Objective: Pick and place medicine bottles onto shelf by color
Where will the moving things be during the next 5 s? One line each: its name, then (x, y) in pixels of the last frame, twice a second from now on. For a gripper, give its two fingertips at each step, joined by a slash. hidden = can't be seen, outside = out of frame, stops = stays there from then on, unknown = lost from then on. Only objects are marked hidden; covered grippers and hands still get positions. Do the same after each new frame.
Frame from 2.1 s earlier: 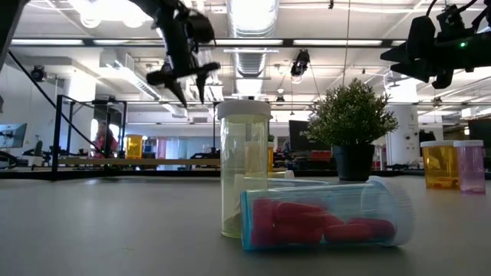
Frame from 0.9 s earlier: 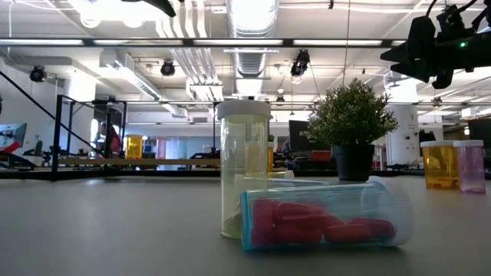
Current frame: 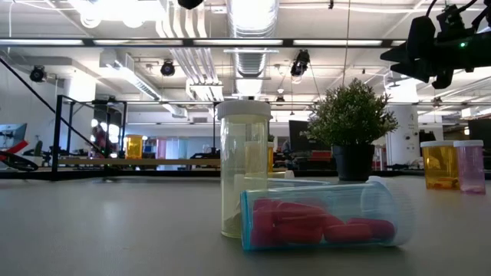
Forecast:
orange pill bottle: (259, 163) (259, 163) (259, 163) (259, 163) (259, 162) (258, 162) (257, 162) (256, 162) (239, 139) (170, 115) (145, 126)
robot's left gripper: outside (274, 57)/(287, 51) (286, 76)/(302, 72) (259, 113)/(284, 106) (250, 133)/(272, 130) (254, 152)/(277, 150) (255, 152)/(270, 151) (254, 149)/(269, 148) (235, 122)/(249, 121) (172, 107)/(185, 106) (131, 117)/(145, 118)

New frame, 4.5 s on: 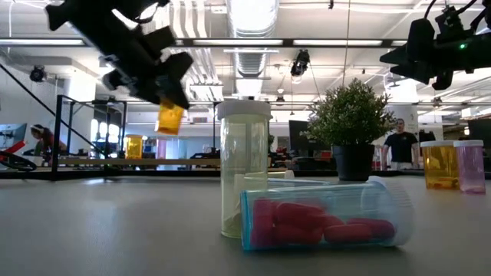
orange pill bottle: (170, 115) (145, 126) (119, 137) (117, 143) stops
robot's left gripper: (172, 107)/(185, 106) (131, 117)/(145, 118) (118, 126)/(133, 128) (113, 133)/(129, 135) (112, 134)/(128, 136) (112, 139)/(133, 140) (115, 132)/(138, 133) (120, 117)/(142, 116) (136, 93)/(156, 92) (143, 95)/(163, 92) (130, 105)/(152, 104)

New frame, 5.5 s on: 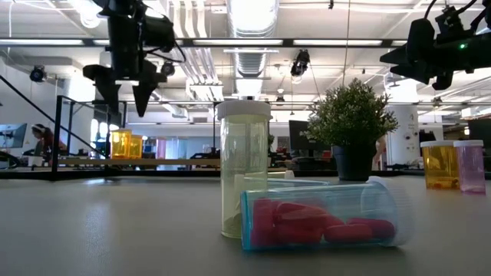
robot's left gripper: (116, 113)/(139, 115) (108, 128)/(132, 133) (109, 137)/(129, 141) (113, 138)/(128, 141) (114, 136)/(127, 140) (117, 138)/(130, 141) (120, 142)/(134, 144) (119, 141)/(133, 143) (117, 140)/(134, 143) (116, 135)/(133, 137) (119, 131)/(135, 133)

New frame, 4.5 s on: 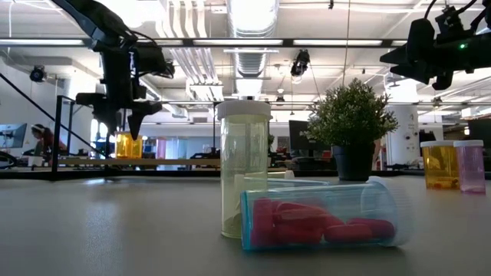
robot's left gripper: (116, 135)/(133, 137) (119, 131)/(135, 133) (121, 115)/(141, 116) (171, 70)/(186, 59) (204, 23)/(211, 5) outside outside outside outside stops
robot's right gripper: (379, 74)/(388, 82) (379, 74)/(388, 82) (379, 74)/(388, 82) (379, 74)/(388, 82) (379, 74)/(388, 82) (385, 85)/(395, 71) (383, 77)/(395, 78) (391, 69)/(392, 91) (389, 69)/(392, 91) (389, 57)/(391, 78) (379, 58)/(388, 76)

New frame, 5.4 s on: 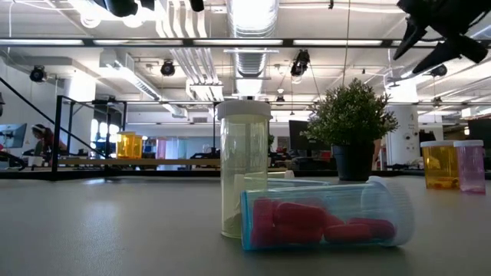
pink pill bottle: (470, 167) (470, 167) (470, 167) (470, 167) (470, 167) (470, 167) (465, 163) (433, 150) (356, 139) (291, 142) (262, 144)
potted plant: (353, 130) (353, 130) (353, 130) (353, 130) (353, 130) (353, 130) (353, 130) (353, 130) (346, 130) (338, 130) (338, 130)
robot's right gripper: (385, 78)/(403, 88) (402, 93)/(423, 101) (429, 98)/(457, 104) (450, 106)/outside (444, 147)/(486, 152) (453, 181)/(488, 182) (456, 189)/(474, 189) (421, 170)/(436, 172) (332, 149)/(342, 151) (281, 149)/(289, 151) (251, 156)/(258, 158)

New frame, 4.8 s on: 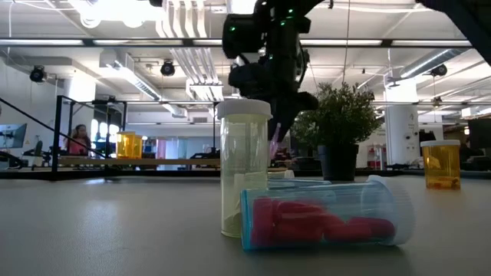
pink pill bottle: (272, 141) (247, 150) (242, 150) (240, 146) (229, 143) (218, 147) (213, 151) hidden hidden hidden hidden
robot's right gripper: (262, 149)/(269, 151) (241, 163)/(247, 164) (241, 160)/(245, 161) (246, 156)/(251, 157) (232, 153)/(235, 154) (213, 148)/(214, 149) (209, 153)/(213, 155) (223, 170)/(229, 171) (223, 172)/(230, 172) (219, 165)/(230, 167) (231, 143)/(239, 146)

